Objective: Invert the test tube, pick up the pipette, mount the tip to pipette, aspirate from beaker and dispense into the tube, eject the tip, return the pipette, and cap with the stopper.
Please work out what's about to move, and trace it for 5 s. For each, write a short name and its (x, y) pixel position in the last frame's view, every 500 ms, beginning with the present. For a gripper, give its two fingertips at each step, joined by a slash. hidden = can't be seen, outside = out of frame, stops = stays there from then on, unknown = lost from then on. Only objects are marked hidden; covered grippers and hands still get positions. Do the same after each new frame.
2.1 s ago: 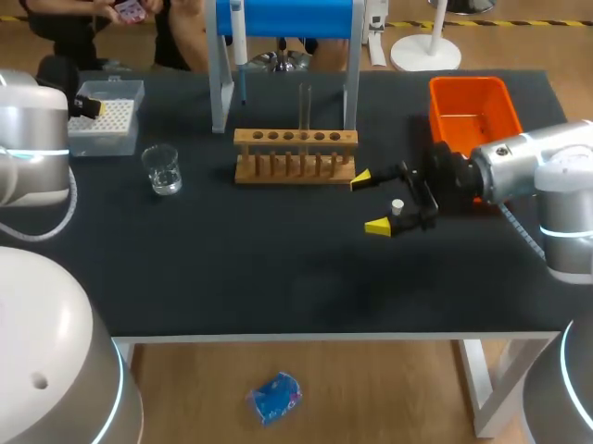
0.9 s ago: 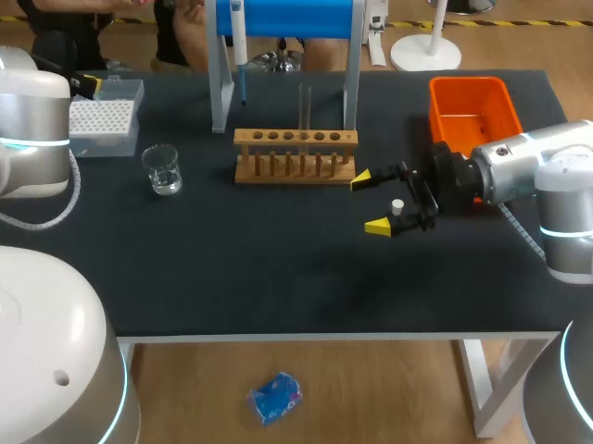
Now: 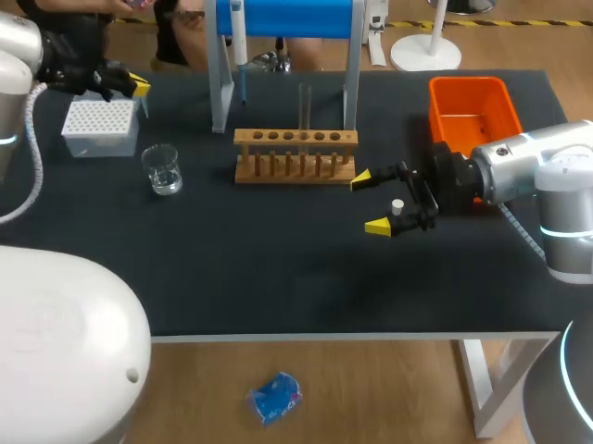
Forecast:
translucent blue pipette tip: (144, 102) (191, 123) (230, 142) (233, 145) (249, 158) (288, 178) (308, 184) (318, 182) stops
robot's left gripper: (145, 85)/(146, 87) (193, 106)/(194, 108) (234, 124)/(235, 127) (234, 125)/(236, 128) (252, 140)/(254, 143) (293, 161)/(294, 163) (314, 168)/(315, 171) (324, 167)/(325, 170) stops
robot's right gripper: (361, 227)/(348, 190) (361, 227)/(348, 190) (361, 227)/(348, 190) (361, 227)/(348, 190) (346, 219)/(334, 181) (331, 210)/(319, 171) (330, 209)/(319, 171) (330, 210)/(318, 171) (322, 205)/(311, 172) (310, 194)/(304, 179) (309, 190)/(306, 182)

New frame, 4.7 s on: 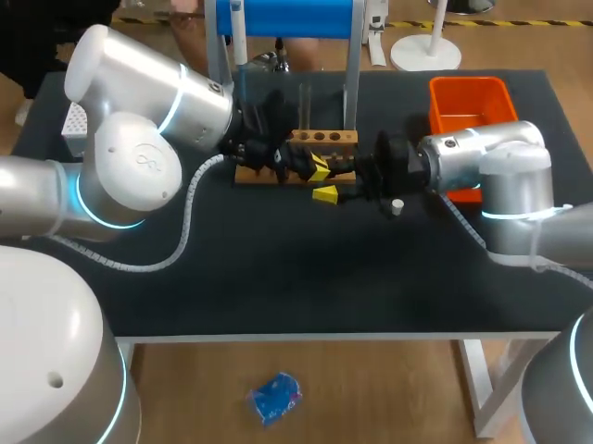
translucent blue pipette tip: (322, 180) (322, 182) (321, 185) (327, 193) (349, 203) (376, 212) (381, 214) stops
robot's left gripper: (327, 170)/(328, 173) (326, 171)/(327, 173) (326, 167)/(328, 173) (292, 123)/(310, 154) (246, 106)/(274, 135) (226, 98)/(258, 123) (228, 99)/(261, 123) (204, 68)/(244, 84) (210, 45)/(252, 55) (219, 43)/(260, 52) (222, 35)/(262, 43)
robot's right gripper: (309, 193)/(305, 179) (308, 189)/(306, 184) (307, 189)/(306, 186) (313, 198)/(312, 195) (335, 208)/(334, 205) (366, 219)/(365, 216) stops

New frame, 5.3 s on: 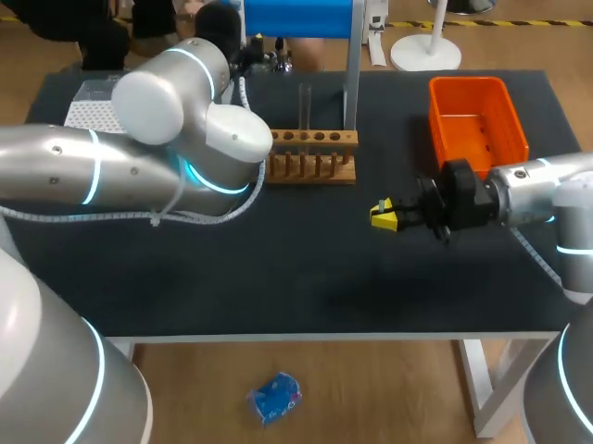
white and blue pipette: (239, 42) (239, 42) (239, 42) (239, 42) (239, 42) (239, 42) hidden hidden hidden hidden (248, 19)
robot's left gripper: (232, 31)/(256, 36) (233, 28)/(252, 31) (230, 27)/(247, 29) (231, 26)/(245, 27) (231, 25)/(245, 26) (230, 25)/(244, 25) (232, 25)/(243, 25) (231, 23)/(242, 24) (230, 15)/(242, 16) (228, 3)/(241, 4) outside

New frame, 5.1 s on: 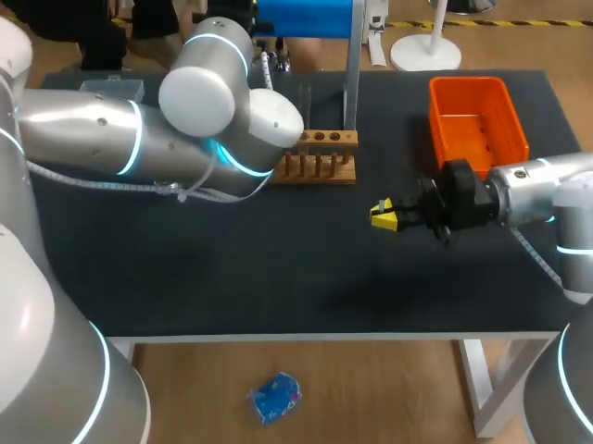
translucent blue pipette tip: (381, 214) (381, 214) (381, 214) (381, 214) (381, 214) (381, 214) (381, 214) (381, 214) (381, 214) (377, 213) (358, 207)
white and blue pipette: (248, 19) (246, 32) (258, 61) (289, 79) (316, 89) (327, 92) (330, 91) (331, 90) (329, 92) (331, 97) (331, 97)
robot's left gripper: outside/(249, 0) (242, 13)/(254, 16) (257, 42)/(268, 47) (295, 66)/(303, 76) (328, 72)/(332, 83) (342, 73)/(346, 83) (339, 74)/(344, 84) (338, 74)/(343, 83) (337, 78)/(341, 87) stops
robot's right gripper: (368, 220)/(368, 217) (368, 220)/(368, 217) (368, 220)/(368, 217) (368, 220)/(368, 217) (368, 220)/(368, 217) (368, 220)/(368, 217) (368, 220)/(368, 217) (368, 220)/(368, 217) (368, 220)/(368, 217) (367, 219)/(367, 216) (341, 212)/(341, 209)

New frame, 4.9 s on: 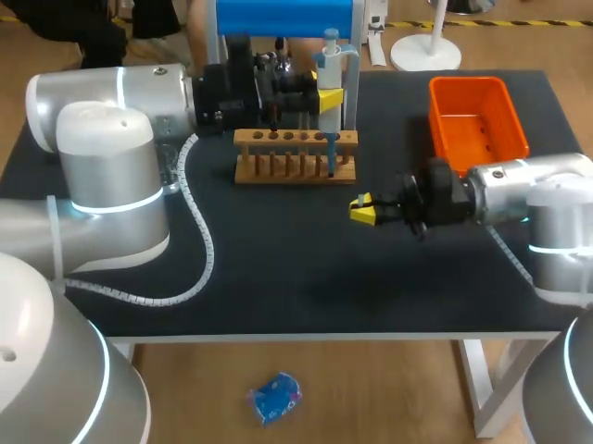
translucent blue pipette tip: (360, 208) (348, 202) (337, 195) (330, 190) (328, 186) (325, 181) (326, 182) (327, 185) stops
robot's right gripper: (348, 213)/(347, 210) (329, 208)/(329, 205) (326, 204)/(325, 202) (313, 189)/(313, 186) (310, 184)/(309, 181) (311, 183)/(311, 180) (313, 183)/(312, 180) (313, 188)/(312, 185) stops

